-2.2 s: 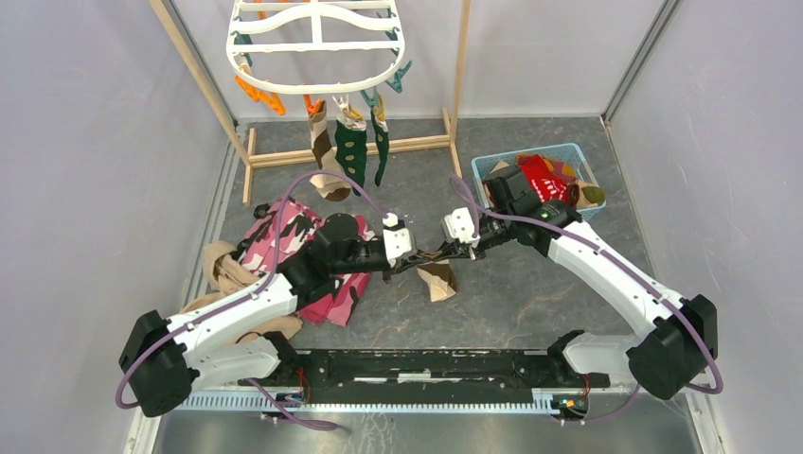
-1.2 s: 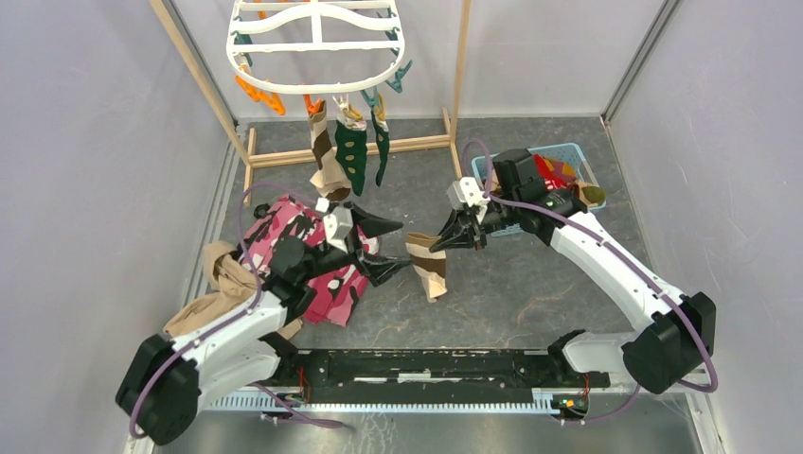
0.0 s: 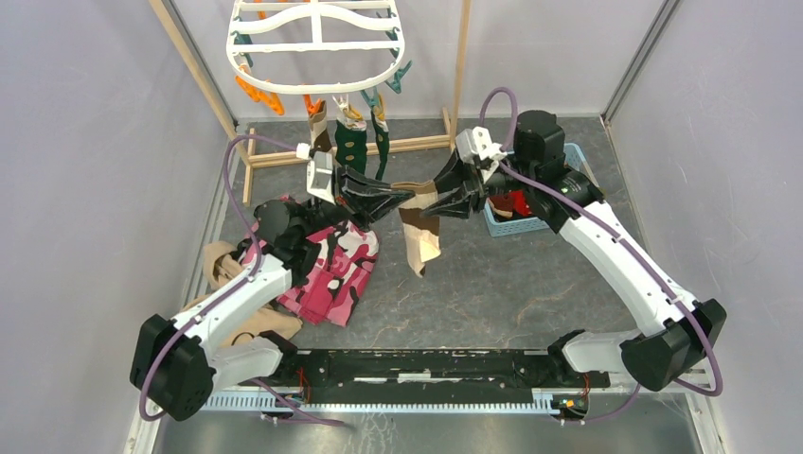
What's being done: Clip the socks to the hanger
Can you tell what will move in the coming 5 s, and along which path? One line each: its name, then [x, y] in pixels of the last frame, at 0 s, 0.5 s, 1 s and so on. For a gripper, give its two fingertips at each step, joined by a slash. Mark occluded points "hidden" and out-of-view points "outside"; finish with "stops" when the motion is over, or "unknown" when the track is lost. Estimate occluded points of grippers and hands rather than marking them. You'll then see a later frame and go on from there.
brown and beige sock: [419, 228] [423, 200] [422, 196] [421, 197] [420, 208] [418, 219] stops
robot's left gripper: [414, 190]/[414, 190] [411, 161]/[411, 161] [407, 152]/[407, 152] [401, 152]/[403, 161] [358, 173]/[378, 199] [273, 124]/[307, 123] [246, 115]/[265, 110] [259, 112]/[278, 107] [267, 110]/[285, 105] [266, 99]/[283, 95] [265, 97]/[282, 93]
robot's right gripper: [420, 211]/[416, 196] [413, 183]/[410, 165] [411, 157]/[410, 151] [410, 155]/[410, 155] [409, 176]/[409, 176] [410, 195]/[410, 195] stops

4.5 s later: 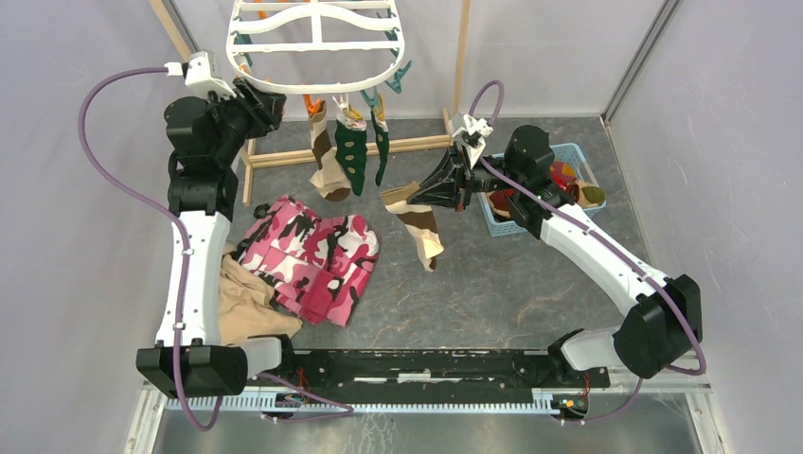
brown and beige sock: [417, 223] [417, 223] [417, 223] [417, 223] [416, 220] [415, 216] [368, 217] [334, 225] [320, 215] [315, 205] [316, 198]
robot's left gripper: [266, 99]/[283, 95] [265, 97]/[282, 93] [264, 96]/[281, 94] [259, 91]/[277, 90] [264, 89]/[271, 89] [267, 90]/[267, 90] [273, 98]/[273, 98] stops
robot's right gripper: [407, 196]/[407, 196] [407, 196]/[407, 196] [407, 196]/[407, 196] [407, 195]/[407, 195] [407, 196]/[407, 196] [405, 189]/[405, 189] [345, 191]/[345, 191] [315, 173]/[315, 173] [305, 146]/[305, 146] [305, 138]/[305, 138] [302, 136]/[302, 136]

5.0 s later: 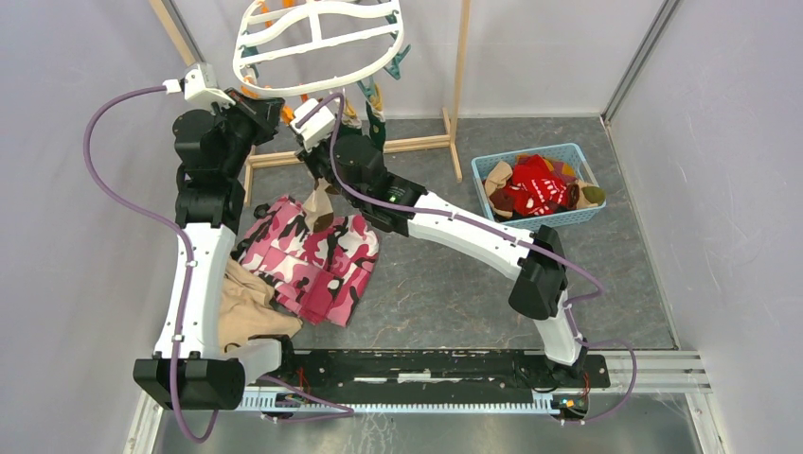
brown and beige sock: [316, 197] [321, 186] [321, 185] [320, 184] [290, 159] stops
brown and beige sock: [326, 154] [336, 153] [336, 153] [336, 153] [322, 154] [315, 169] [326, 164] stops
green dotted sock: [378, 132] [388, 128] [388, 130] [388, 132] [378, 139] [373, 145] [378, 142] [372, 144] [376, 143] [374, 143] [396, 133]
robot's left gripper: [280, 100]/[280, 100] [286, 101]/[286, 101] [286, 101]/[288, 101] [279, 111]/[295, 102] [259, 119]/[280, 108] [248, 139]/[279, 131] [296, 182]/[325, 194] [317, 222]/[338, 230] [302, 227]/[323, 224] [304, 235]/[321, 226] [304, 240]/[319, 228]
robot's right gripper: [302, 135]/[302, 135] [302, 127]/[302, 127] [302, 122]/[302, 122] [303, 129]/[305, 128] [298, 140]/[313, 125] [317, 145]/[332, 123] [414, 194]/[420, 157] [480, 219]/[491, 184] [469, 229]/[476, 196] [388, 183]/[399, 153] [373, 150]/[378, 143]

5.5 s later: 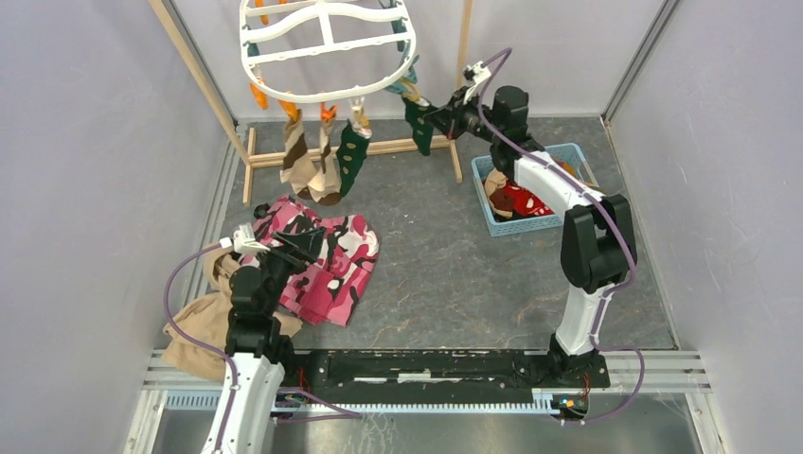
brown and beige sock: [297, 155] [362, 174] [350, 170] [347, 169] [327, 166] [354, 167] [328, 167] [327, 167] [333, 167] stops
brown and beige sock: [326, 168] [390, 170] [375, 166] [372, 166] [357, 163] [379, 165] [355, 168] [354, 168] [361, 168] [367, 168] [366, 165]
green dotted sock: [353, 152] [413, 142] [404, 145] [397, 148] [387, 148] [396, 148] [382, 147] [376, 148] [380, 148] stops
green dotted sock: [419, 123] [445, 83] [443, 91] [442, 98] [442, 106] [437, 127] [406, 142] [408, 140] stops
robot's left gripper: [308, 237]/[323, 228] [315, 233]/[329, 228] [312, 200]/[328, 201] [314, 165]/[329, 171] [353, 165]/[360, 167] [339, 171]/[350, 175] [320, 192]/[340, 195] [310, 206]/[332, 210] [302, 214]/[324, 218] stops
robot's right gripper: [426, 115]/[426, 115] [452, 70]/[452, 70] [450, 77]/[451, 77] [448, 80]/[449, 79] [444, 86]/[446, 85] [442, 110]/[456, 97] [443, 169]/[454, 136] [373, 203]/[383, 174] [368, 167]/[377, 155] [373, 166]/[377, 160] [366, 168]/[375, 155]

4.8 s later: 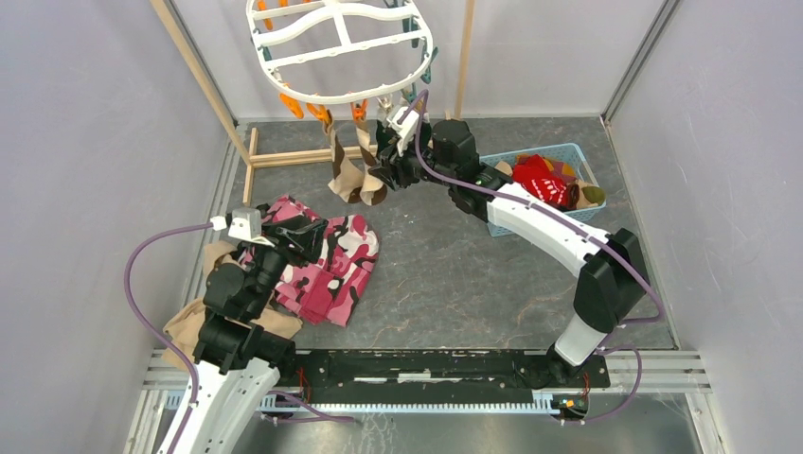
brown and beige sock: [343, 168] [329, 171] [346, 171] [385, 171] [387, 167] [397, 168] [388, 168] stops
brown and beige sock: [370, 168] [362, 162] [399, 148] [429, 127] stops
green dotted sock: [386, 148] [384, 152] [417, 137] [444, 118] stops
green dotted sock: [415, 135] [409, 141] [431, 128] [451, 110] stops
white clip hanger: [339, 44] [337, 44] [346, 42] [360, 39] stops
robot's left gripper: [303, 215]/[325, 218] [304, 215]/[326, 218] [307, 215]/[328, 220] [314, 210]/[336, 216] [301, 158]/[330, 164] [281, 110]/[305, 117] [278, 83]/[299, 90] [283, 75]/[301, 80] [284, 63]/[301, 69] [297, 56]/[310, 62] [299, 54]/[305, 57]
robot's right gripper: [370, 169]/[379, 156] [366, 158]/[366, 158] [402, 137]/[402, 137] [440, 97]/[440, 97] stops

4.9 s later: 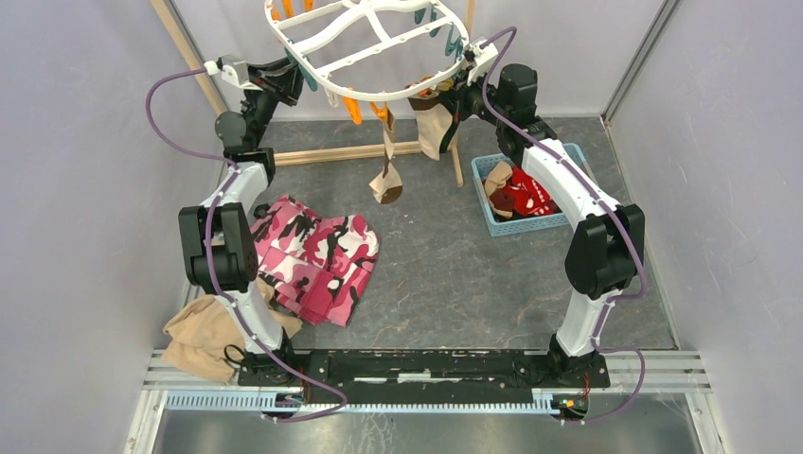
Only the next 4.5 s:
brown and beige sock: [386, 171] [394, 175] [395, 168] [394, 152] [407, 147] [413, 142] [396, 157] [401, 154] [406, 150] [400, 154]
brown and beige sock: [432, 120] [425, 136] [414, 141] [406, 130] [415, 126] [424, 124] [405, 134] stops
green dotted sock: [447, 113] [442, 124] [429, 125] [410, 113] [408, 107] [409, 99] [396, 107] [400, 104] [402, 100] [394, 103]
green dotted sock: [453, 104] [448, 117] [434, 119] [413, 104] [406, 93] [403, 83] [393, 93] [395, 88] [396, 84] [389, 89]
white clip hanger: [366, 38] [348, 35] [330, 33] [314, 34] [308, 38] [313, 41] [301, 45] stops
robot's left gripper: [299, 54]/[305, 57] [288, 63]/[294, 64] [274, 66]/[281, 68] [273, 81]/[280, 83] [297, 105]/[304, 107] [311, 112]/[320, 115] [303, 120]/[320, 125] [291, 152]/[321, 162] [312, 207]/[340, 218] [314, 214]/[342, 224]
robot's right gripper: [438, 94]/[438, 94] [432, 102]/[436, 99] [435, 111]/[448, 97] [448, 130]/[459, 111] [456, 155]/[465, 132] [460, 164]/[469, 140] [470, 165]/[479, 139] [480, 179]/[491, 149] [517, 186]/[537, 163] [533, 196]/[546, 187]

